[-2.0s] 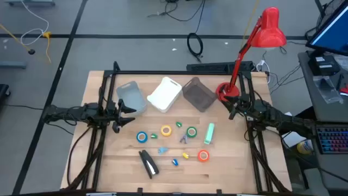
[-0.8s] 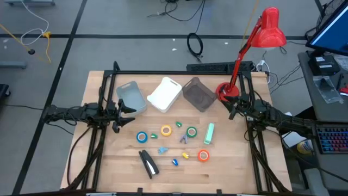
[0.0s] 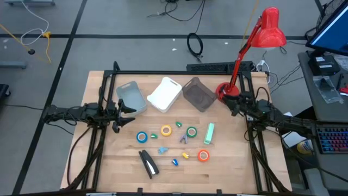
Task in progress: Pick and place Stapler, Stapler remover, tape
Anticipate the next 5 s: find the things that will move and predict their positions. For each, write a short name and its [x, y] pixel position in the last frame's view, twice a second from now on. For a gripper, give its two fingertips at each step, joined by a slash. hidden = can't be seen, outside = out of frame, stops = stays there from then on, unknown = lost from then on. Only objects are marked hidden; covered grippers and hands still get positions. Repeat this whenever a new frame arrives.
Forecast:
robot's right gripper: [222, 97]/[223, 95] [222, 97]/[223, 95] [219, 103]/[218, 100] [213, 120]/[214, 119] [213, 131]/[213, 131] [218, 135]/[218, 135] [218, 133]/[218, 133] [215, 131]/[221, 132] [205, 133]/[212, 137] [207, 136]/[214, 140] [207, 132]/[213, 136]

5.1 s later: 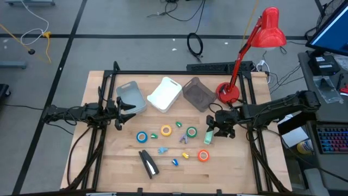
mint green stapler: [209, 133] [210, 134] [212, 134] [212, 134] [211, 133] [206, 127] [197, 121] [190, 119] [184, 119] stops
robot's left gripper: [136, 107]/[136, 114] [136, 107]/[136, 114] [136, 107]/[136, 114] [136, 106]/[135, 113] [134, 104]/[133, 111] [132, 100]/[130, 104] [136, 98]/[136, 103] [153, 105]/[154, 113] [165, 108]/[166, 116] [174, 109]/[174, 118] [177, 104]/[178, 113]
robot's right gripper: [207, 132]/[214, 136] [205, 134]/[211, 137] [208, 136]/[214, 138] [209, 136]/[213, 138] [208, 136]/[212, 137] [204, 131]/[207, 131] [196, 124]/[198, 123] [189, 125]/[191, 122] [185, 124]/[186, 121] stops

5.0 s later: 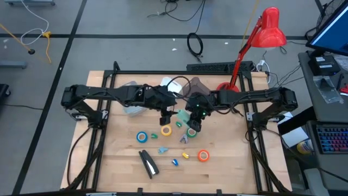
mint green stapler: [185, 119] [183, 118] [182, 121] [181, 121] [179, 120] [171, 113] [146, 93] [130, 90] [130, 93] [131, 95] [132, 97]
robot's left gripper: [177, 104]/[178, 113] [177, 106]/[177, 115] [181, 113]/[180, 121] [181, 117]/[180, 123] [180, 118]/[179, 122] [171, 111]/[171, 115] [145, 87]/[149, 91] [128, 88]/[133, 89] [127, 91]/[132, 91] [129, 92]/[133, 92] [130, 94]/[134, 94]
robot's right gripper: [187, 123]/[188, 120] [183, 125]/[183, 121] [183, 127]/[183, 123] [183, 127]/[183, 123] [183, 127]/[183, 123] [186, 126]/[187, 121] [189, 127]/[190, 121] [188, 120]/[189, 114] [187, 115]/[188, 109] stops

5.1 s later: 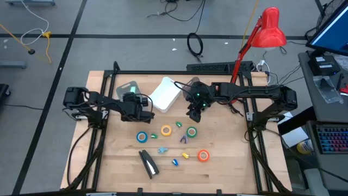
robot's left gripper: [130, 94]/[134, 94] [129, 95]/[137, 95] [129, 93]/[137, 92] [138, 101]/[144, 104] [152, 120]/[156, 124] [156, 129]/[160, 133] [161, 137]/[166, 142] [163, 158]/[170, 162] [151, 171]/[159, 171] [144, 172]/[152, 170] [138, 166]/[146, 163]
robot's right gripper: [186, 114]/[188, 109] [186, 114]/[188, 109] [186, 114]/[188, 109] [188, 115]/[189, 109] [193, 113]/[193, 107] [205, 112]/[206, 107] [215, 114]/[215, 108] [218, 115]/[218, 110] stops

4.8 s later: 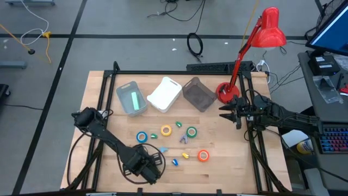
black stapler: [149, 164] [149, 164] [149, 164] [149, 164] [149, 164] [151, 160] [161, 155] [172, 152] [182, 148] [185, 142] [185, 142]
robot's left gripper: [140, 166]/[149, 163] [140, 168]/[147, 166] [142, 169]/[147, 167] [142, 168]/[146, 167] [145, 169]/[146, 168] [148, 164]/[149, 163] [163, 157]/[164, 157] [176, 155]/[177, 156] [179, 153]/[180, 153] [183, 145]/[184, 145] [182, 147]/[183, 147]
robot's right gripper: [219, 115]/[219, 109] [219, 115]/[219, 109] [219, 115]/[219, 109] [219, 115]/[219, 109] [219, 115]/[219, 109] [219, 113]/[219, 108] [221, 112]/[219, 107] [217, 128]/[213, 120] [208, 134]/[205, 128] [202, 139]/[199, 132] [194, 137]/[190, 131]

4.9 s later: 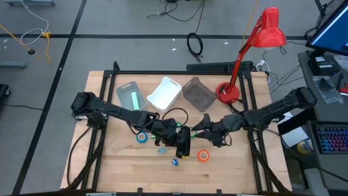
black stapler: [185, 142] [184, 143] [184, 144] [184, 144] [184, 144] [184, 143] [184, 142] [183, 141] [183, 139] [182, 133] [180, 124]
robot's left gripper: [182, 146]/[183, 146] [181, 148]/[183, 148] [181, 149]/[182, 149] [180, 149]/[181, 149] [180, 148]/[182, 148] [180, 147]/[182, 147] [180, 144]/[183, 144] [179, 141]/[182, 142] [177, 133]/[180, 133] [169, 127]/[171, 128] [166, 128]/[169, 129]
robot's right gripper: [194, 136]/[191, 130] [189, 138]/[185, 133] [184, 136]/[181, 133] [183, 136]/[181, 133] [183, 134]/[181, 132] [183, 133]/[181, 131] [184, 132]/[182, 130] [185, 131]/[183, 128] [186, 131]/[184, 129] [186, 126]/[184, 122] [186, 122]/[186, 117]

